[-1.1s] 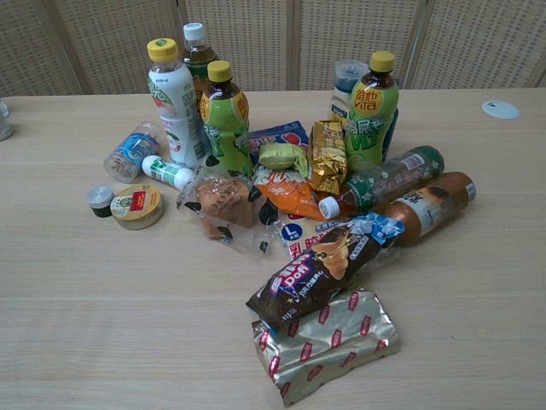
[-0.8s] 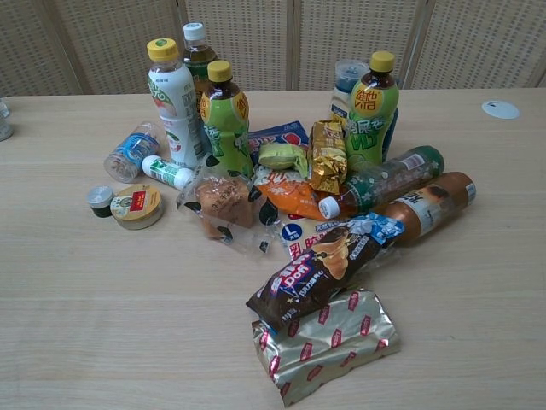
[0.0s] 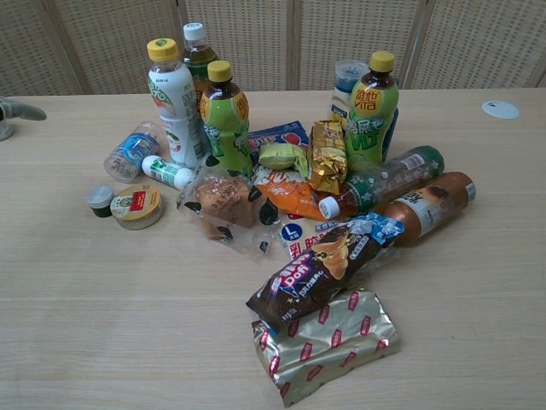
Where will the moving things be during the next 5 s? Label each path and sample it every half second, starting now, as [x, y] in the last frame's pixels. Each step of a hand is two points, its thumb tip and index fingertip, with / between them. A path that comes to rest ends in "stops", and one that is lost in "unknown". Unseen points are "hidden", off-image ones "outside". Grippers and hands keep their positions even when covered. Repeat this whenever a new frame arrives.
small black jar with silver lid: [102, 202] [102, 202] [102, 202] [102, 202] [84, 214] [70, 222] [67, 224] [67, 224] [58, 231] [54, 213] [41, 141]
five-fingered robot hand: [0, 195]/[44, 116] [32, 232]/[90, 152] [70, 239]/[119, 173] [67, 244]/[114, 181] [47, 256]/[97, 199] [39, 250]/[87, 196] [49, 253]/[92, 202] [54, 251]/[83, 211] [53, 251]/[70, 219] [52, 231]/[66, 199] [44, 165]/[54, 127]

